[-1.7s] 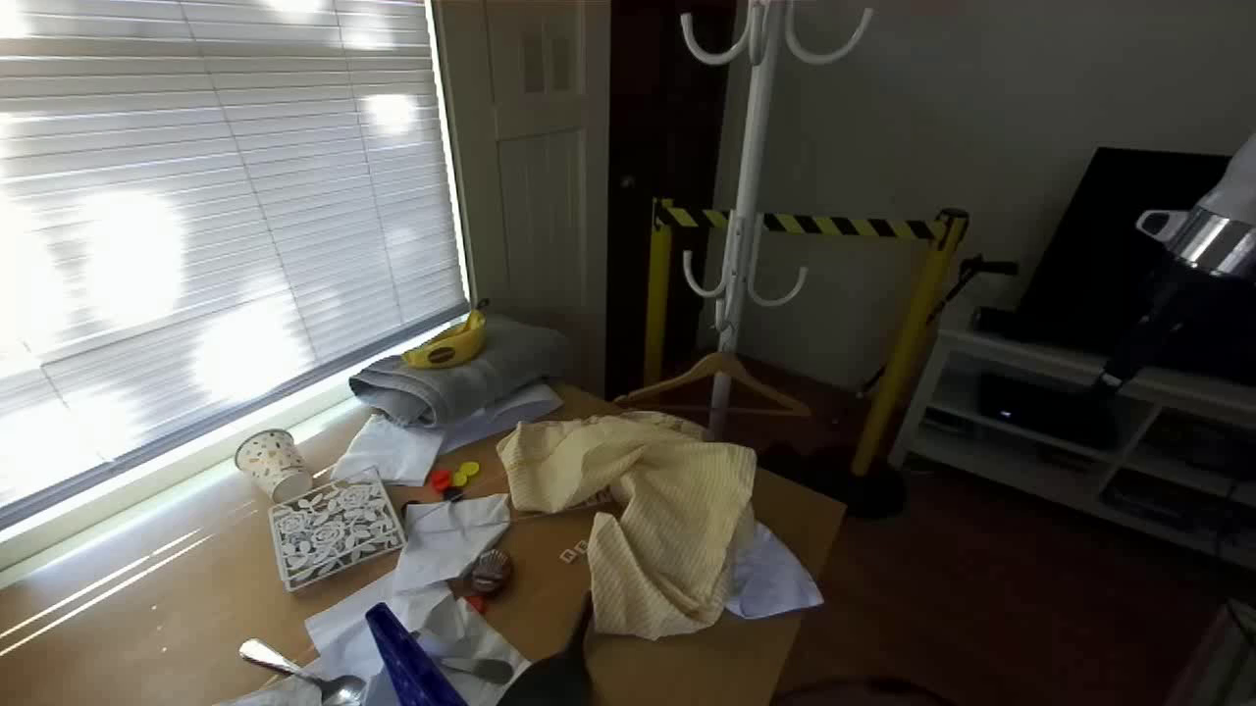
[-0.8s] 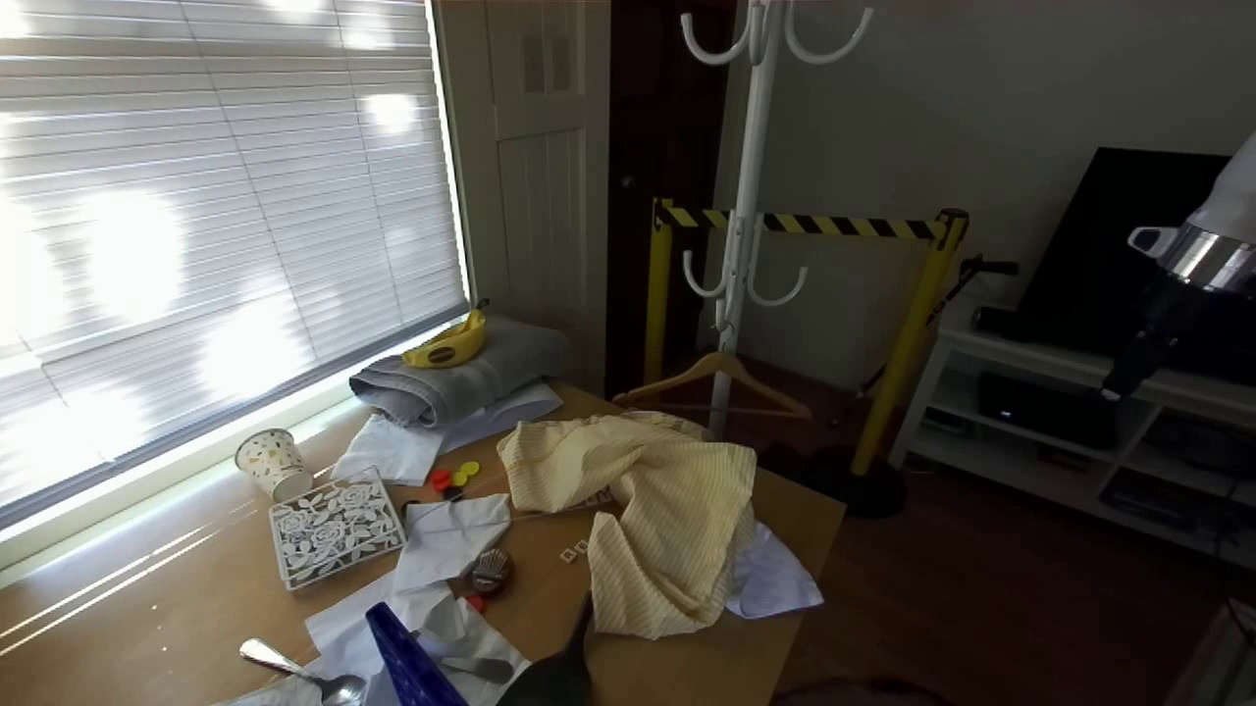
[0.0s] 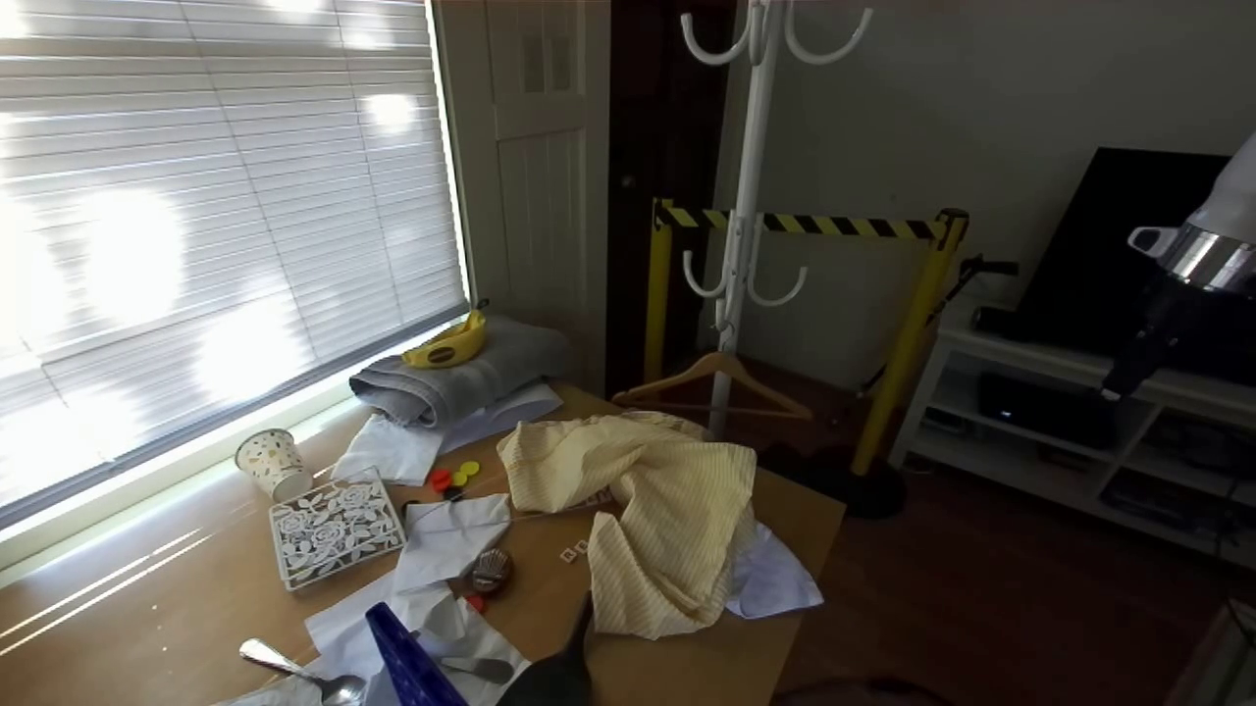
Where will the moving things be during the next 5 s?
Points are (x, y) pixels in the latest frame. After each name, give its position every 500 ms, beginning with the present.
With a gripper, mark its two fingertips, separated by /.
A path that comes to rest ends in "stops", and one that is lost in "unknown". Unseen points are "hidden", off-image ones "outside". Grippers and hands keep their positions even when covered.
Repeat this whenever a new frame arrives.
gripper: (1115, 388)/(1096, 410) (1112, 381)/(1092, 402) (1038, 304)/(1032, 336) (929, 241)/(939, 286) (821, 210)/(836, 258) (807, 202)/(823, 249) (797, 203)/(810, 251) (688, 232)/(687, 281) (647, 295)/(641, 342) (629, 357)/(634, 407) (625, 356)/(629, 405)

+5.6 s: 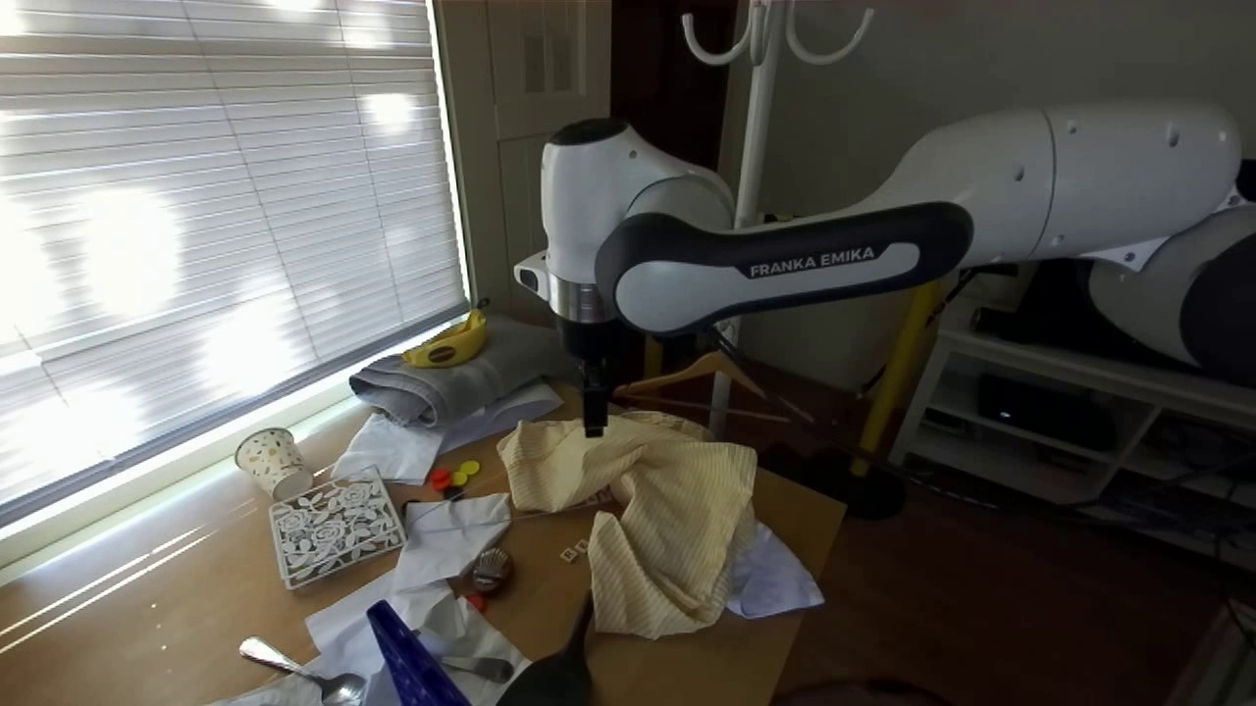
gripper: (591, 382)/(594, 430) (577, 414)/(578, 461) (617, 429)/(620, 475) (631, 432)/(636, 479) (573, 464)/(563, 513) (549, 472)/(534, 521) (545, 475)/(537, 526) (536, 495)/(543, 544) (536, 496)/(542, 544) (529, 503)/(530, 549) (541, 500)/(537, 542)

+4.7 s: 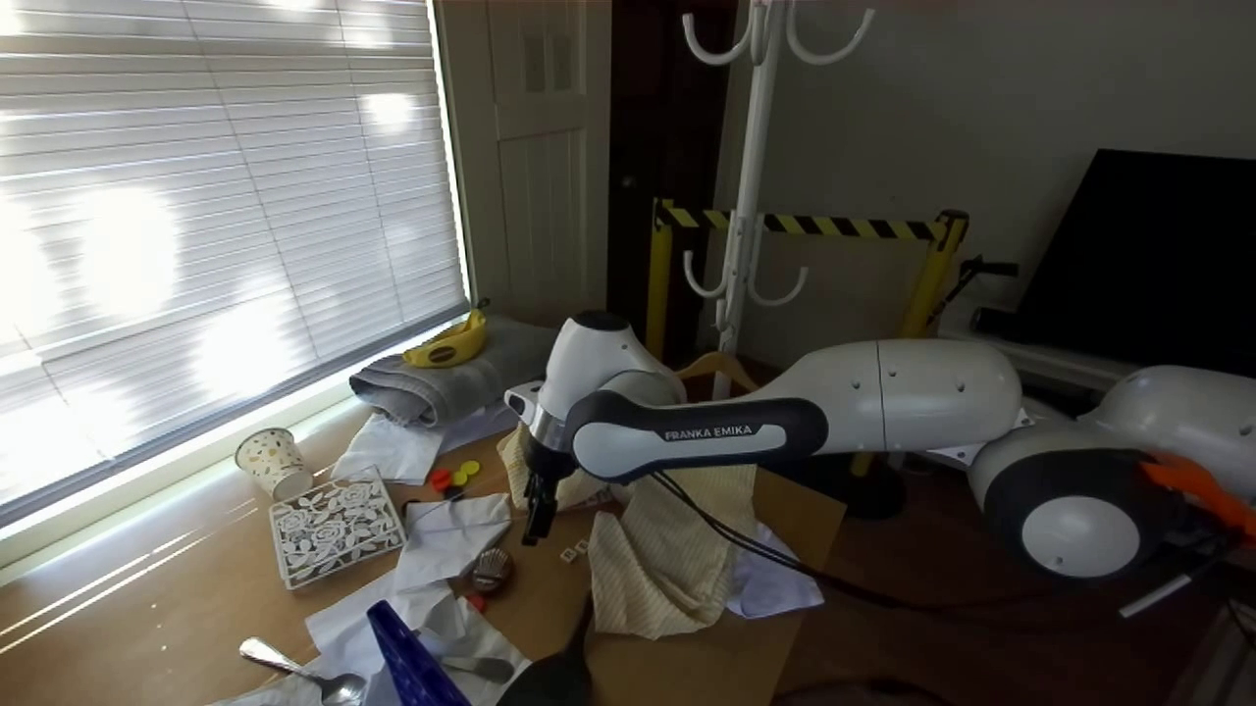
wire clothes hanger: (540, 506) (540, 506) (540, 506) (540, 506) (540, 506) (541, 508) (542, 510) (548, 526) (556, 550) stops
yellow striped cloth: (646, 506) (646, 506) (646, 506) (646, 506) (646, 506) (646, 507) (647, 509) (654, 518) (664, 533) stops
white paper napkin: (449, 537) (449, 537) (449, 537) (449, 537) (449, 537) (449, 537) (449, 537) (456, 545) (466, 558) stops
small brown jar: (491, 573) (491, 573) (491, 573) (491, 573) (491, 573) (491, 573) (491, 573) (494, 583) (500, 602) stops
white paper napkin: (769, 575) (769, 575) (769, 575) (769, 575) (769, 575) (769, 575) (769, 575) (780, 578) (799, 584) stops
gripper: (532, 496)/(530, 540) (543, 502)/(539, 544) (544, 506)/(542, 548) (540, 511)/(544, 554) (542, 511)/(548, 554) (524, 501)/(522, 546) (541, 496)/(531, 535) (584, 527)/(571, 562) (581, 547)/(571, 585) (526, 540)/(523, 593) (533, 538)/(545, 593)

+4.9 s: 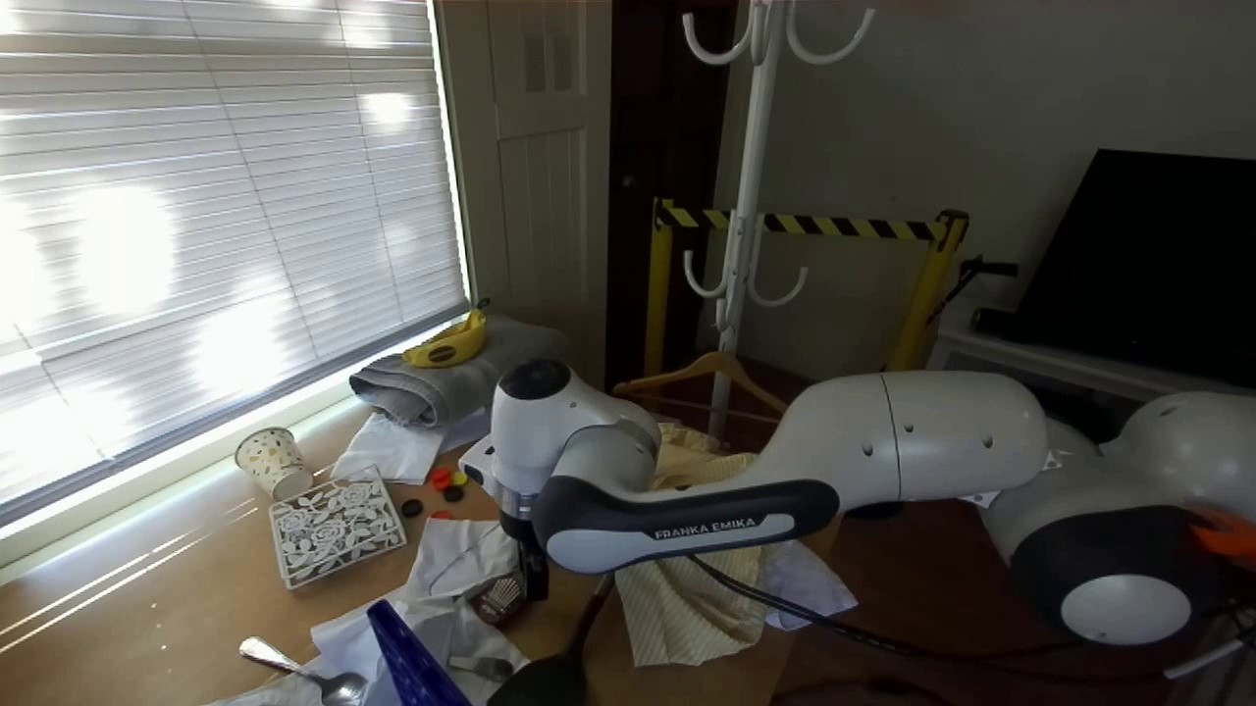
gripper: (526, 537)/(533, 593) (548, 549)/(570, 595) (543, 555)/(575, 598) (550, 562)/(576, 596) (538, 549)/(570, 591) (535, 556)/(567, 598) (542, 545)/(569, 583) (551, 556)/(578, 592) (535, 543)/(560, 582) (531, 541)/(554, 581) (530, 554)/(551, 596)

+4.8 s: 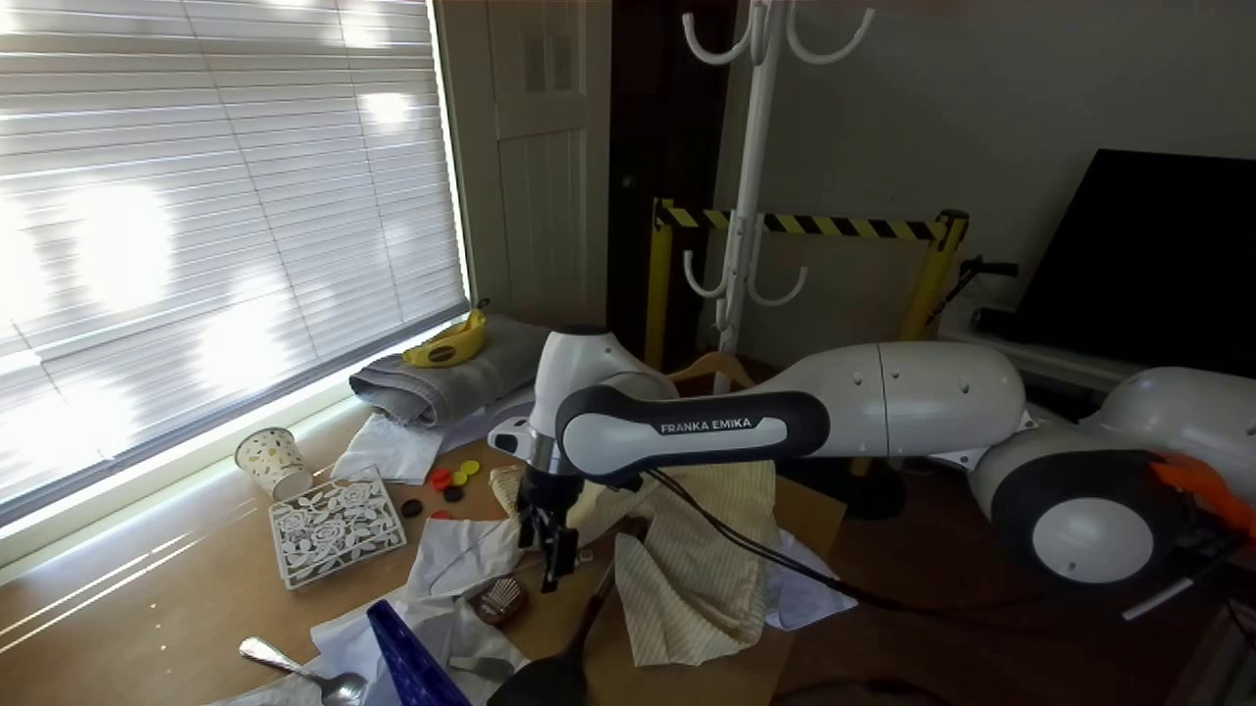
wire clothes hanger: (553, 547) (553, 547) (553, 547) (554, 548) (556, 554) (557, 563) (546, 558) (497, 520) (439, 454) (400, 381) (357, 308)
yellow striped cloth: (661, 531) (661, 531) (661, 531) (661, 531) (662, 534) (670, 546) (684, 560) stops
white paper napkin: (799, 584) (799, 584) (799, 584) (799, 584) (801, 584) (813, 587) (832, 600) stops
gripper: (528, 546)/(549, 587) (532, 561)/(551, 603) (523, 547)/(536, 590) (531, 549)/(538, 592) (546, 564)/(549, 598) (550, 581)/(551, 592) (541, 586)/(541, 589) (475, 535)/(475, 539) (411, 454)/(411, 459) (382, 382)/(381, 386) (346, 312)/(344, 316)

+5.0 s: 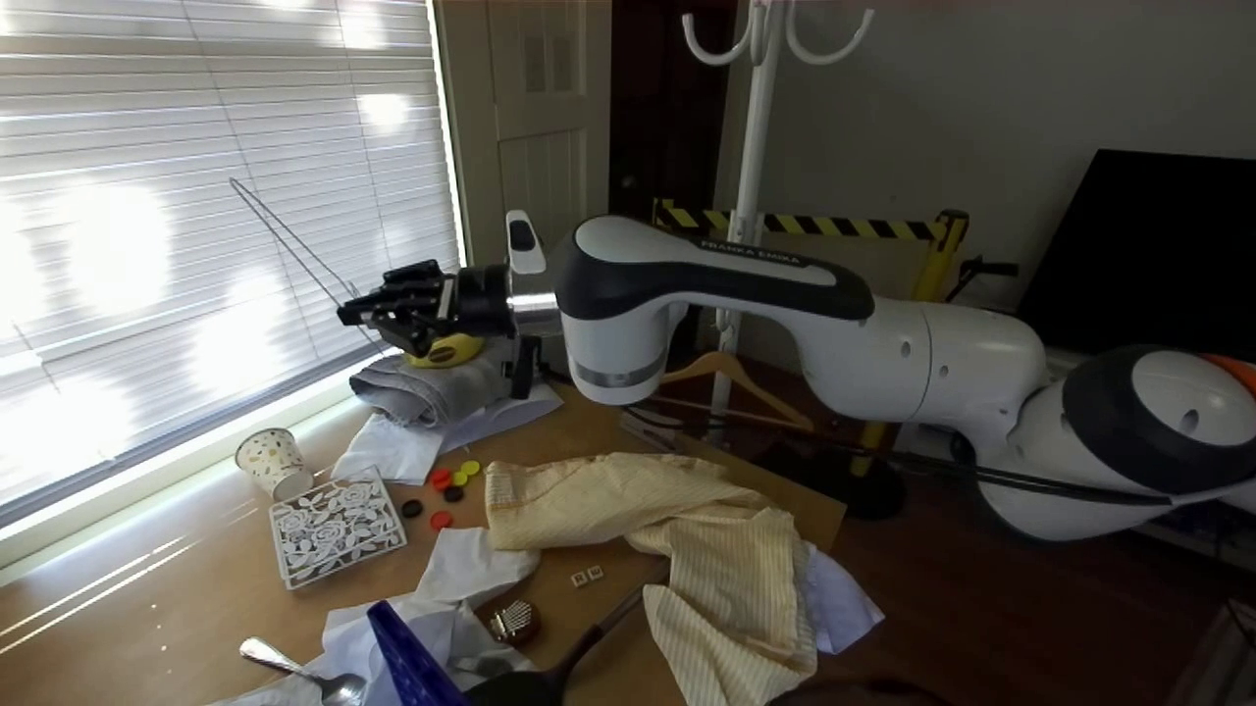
wire clothes hanger: (357, 308) (412, 327) (479, 350) (554, 354) (613, 309) (664, 253) (667, 220) (661, 165) (639, 131) (638, 53) hidden
gripper: (346, 312)/(344, 316) (367, 301)/(363, 306) (454, 388)/(449, 393) (519, 383)/(514, 387) (585, 318)/(580, 320) (634, 267)/(629, 269) (637, 229)/(632, 232) (611, 165)/(606, 170) (588, 163)/(584, 168) (601, 49)/(597, 56) (624, 81)/(620, 87)

